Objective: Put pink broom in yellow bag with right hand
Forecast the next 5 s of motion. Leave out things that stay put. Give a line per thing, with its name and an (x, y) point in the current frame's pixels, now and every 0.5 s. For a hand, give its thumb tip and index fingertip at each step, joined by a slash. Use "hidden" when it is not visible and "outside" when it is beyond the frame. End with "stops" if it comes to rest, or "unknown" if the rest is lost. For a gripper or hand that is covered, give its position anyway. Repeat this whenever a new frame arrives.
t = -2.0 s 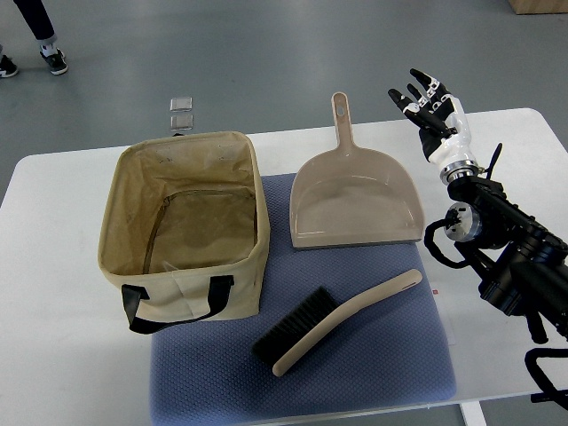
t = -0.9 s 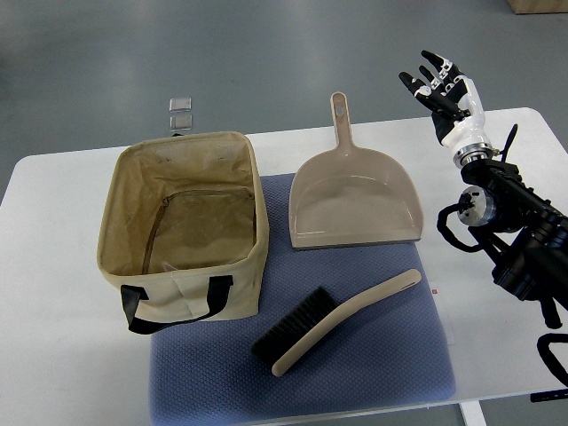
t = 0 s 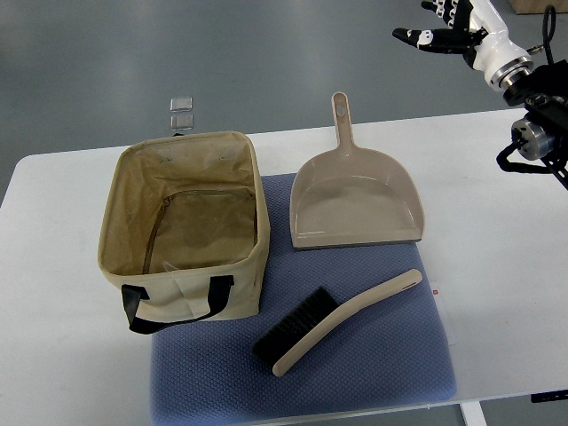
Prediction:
pink broom with black bristles: (330, 321) (330, 321) (330, 321) (330, 321) (330, 321) (330, 321) (330, 321) (330, 321) (329, 320) (327, 321) (339, 292)
white and black robot hand: (394, 33)/(423, 0) (381, 86)/(369, 42) (375, 183)/(335, 157) (371, 253)/(326, 239) (382, 292)/(340, 276) (387, 299)/(347, 282) (390, 304)/(353, 287) (389, 302)/(356, 287) (381, 295)/(357, 286) (376, 291)/(358, 284) (386, 256)/(368, 250)

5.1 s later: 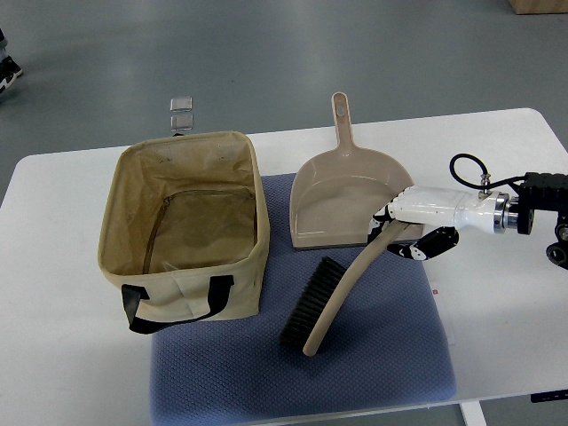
pink broom with black bristles: (342, 284) (359, 215) (367, 114) (298, 101) (242, 128) (236, 155) (230, 182) (227, 192) stops
white and black robot hand: (389, 248)/(370, 241) (415, 182)/(396, 174) (433, 83)/(412, 72) (364, 68)/(344, 57) (304, 94)/(284, 84) (293, 117)/(272, 104) (282, 140)/(260, 124) (283, 136)/(263, 116) (321, 104)/(322, 70) (356, 89)/(370, 57) (396, 85)/(415, 63)

